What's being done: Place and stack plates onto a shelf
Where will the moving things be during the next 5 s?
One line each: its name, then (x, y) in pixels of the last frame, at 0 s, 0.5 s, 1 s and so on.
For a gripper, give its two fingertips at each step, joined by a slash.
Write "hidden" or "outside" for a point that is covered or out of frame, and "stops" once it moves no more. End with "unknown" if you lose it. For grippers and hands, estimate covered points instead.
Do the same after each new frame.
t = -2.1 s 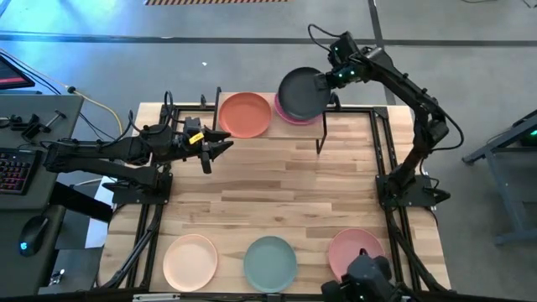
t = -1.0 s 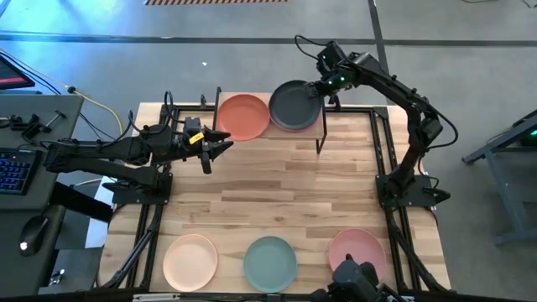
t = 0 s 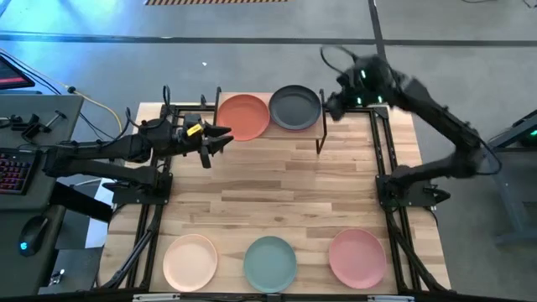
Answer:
cream plate: (190, 263) (190, 263) (190, 263) (190, 263) (190, 263) (190, 263) (190, 263) (190, 261) (190, 259) (190, 257) (199, 242)
robot's left gripper: (231, 129)/(233, 136) (231, 128)/(233, 134) (231, 128)/(233, 134) (233, 142)/(234, 148) (193, 206)/(198, 210) (179, 230)/(185, 235) (176, 235)/(182, 241) (177, 236)/(181, 243) (176, 233)/(180, 240) (178, 236)/(178, 236) (183, 232)/(183, 232)
robot's right gripper: (322, 105)/(326, 101) (317, 138)/(317, 133) stops

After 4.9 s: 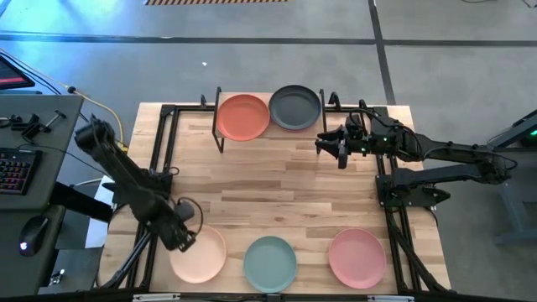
cream plate: (197, 253) (209, 198) (227, 152) (243, 119) (246, 109) (245, 111) (244, 112) (243, 114) stops
robot's left gripper: (182, 235)/(182, 235) (191, 187)/(191, 187) (205, 144)/(205, 144) (224, 106)/(224, 106) (218, 100)/(218, 100) (221, 104)/(221, 104) (222, 102)/(223, 102) (222, 102)/(224, 103) (219, 94)/(225, 98) (230, 96)/(234, 100) (220, 128)/(221, 132)

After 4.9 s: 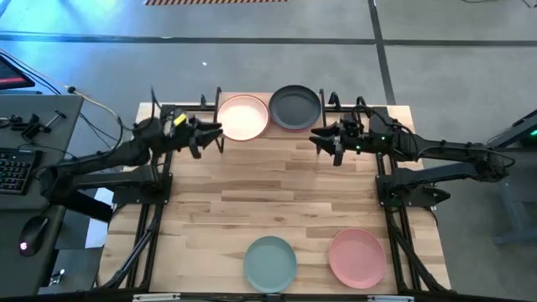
pink plate: (357, 258) (357, 258) (357, 258) (357, 258) (357, 258) (355, 256) (352, 252) (342, 252) (318, 222) (303, 174) (299, 128)
robot's right gripper: (310, 137)/(311, 131) (310, 137)/(311, 131) (310, 137)/(311, 131) (337, 208)/(340, 203) (357, 228)/(361, 222) (358, 232)/(362, 226) (359, 231)/(359, 230) (357, 232)/(357, 232) (336, 207)/(336, 207) (313, 130)/(313, 130) (315, 91)/(315, 91)

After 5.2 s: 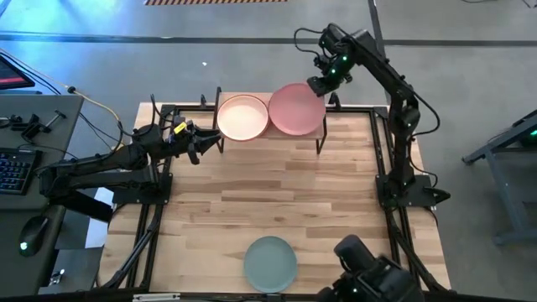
robot's left gripper: (220, 132)/(221, 136) (220, 132)/(221, 136) (220, 132)/(221, 136) (220, 132)/(221, 136) (220, 132)/(221, 136) (220, 132)/(221, 136) (232, 155)/(232, 160) (233, 160)/(233, 165) (231, 160)/(231, 167) (231, 161)/(231, 167) (227, 165)/(226, 171)
robot's right gripper: (317, 96)/(317, 96) (316, 93)/(316, 93) (317, 91)/(317, 91) (313, 93)/(316, 92) (318, 91)/(324, 86) (309, 111)/(313, 104) (312, 149)/(314, 144) (304, 183)/(306, 177) (293, 244)/(298, 238) (290, 250)/(297, 244) (288, 254)/(294, 248)

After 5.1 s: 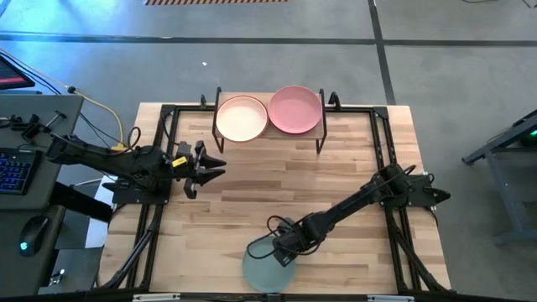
teal plate: (269, 264) (265, 228) (257, 148) (247, 118) (242, 115) stops
robot's left gripper: (226, 164)/(225, 171) (211, 145)/(211, 152) (204, 138)/(204, 144) (204, 139)/(205, 144) (205, 139)/(205, 145) (205, 140)/(205, 145) (205, 140)/(205, 145) (206, 141)/(206, 146) (214, 150)/(214, 153) (217, 146)/(217, 146) (215, 147)/(215, 147)
robot's right gripper: (289, 253)/(294, 249) (291, 240)/(291, 240) (280, 134)/(280, 134) (265, 103)/(265, 103) (263, 106)/(263, 106) (260, 108)/(264, 108) (269, 109)/(278, 106) (306, 156)/(313, 150) (309, 163)/(310, 162) (274, 121)/(274, 121) (263, 115)/(263, 115)

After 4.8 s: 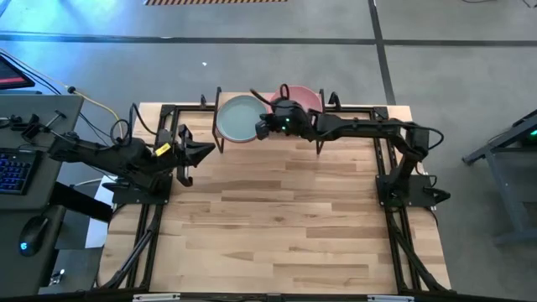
robot's left gripper: (215, 145)/(215, 145) (216, 148)/(216, 148) (216, 148)/(216, 148) (215, 151)/(215, 151) (215, 149)/(215, 149) (217, 154)/(217, 154) (211, 163)/(211, 163) (209, 168)/(209, 168) (210, 169)/(210, 169) (210, 169)/(210, 169) (212, 173)/(212, 173)
robot's right gripper: (260, 116)/(260, 116) (271, 113)/(271, 113) (265, 119)/(265, 119) (296, 134)/(296, 134) (315, 160)/(315, 160) (316, 159)/(316, 159) (316, 159)/(316, 159) (327, 170)/(327, 170) (340, 168)/(340, 168) (336, 173)/(336, 173) (337, 172)/(337, 172)

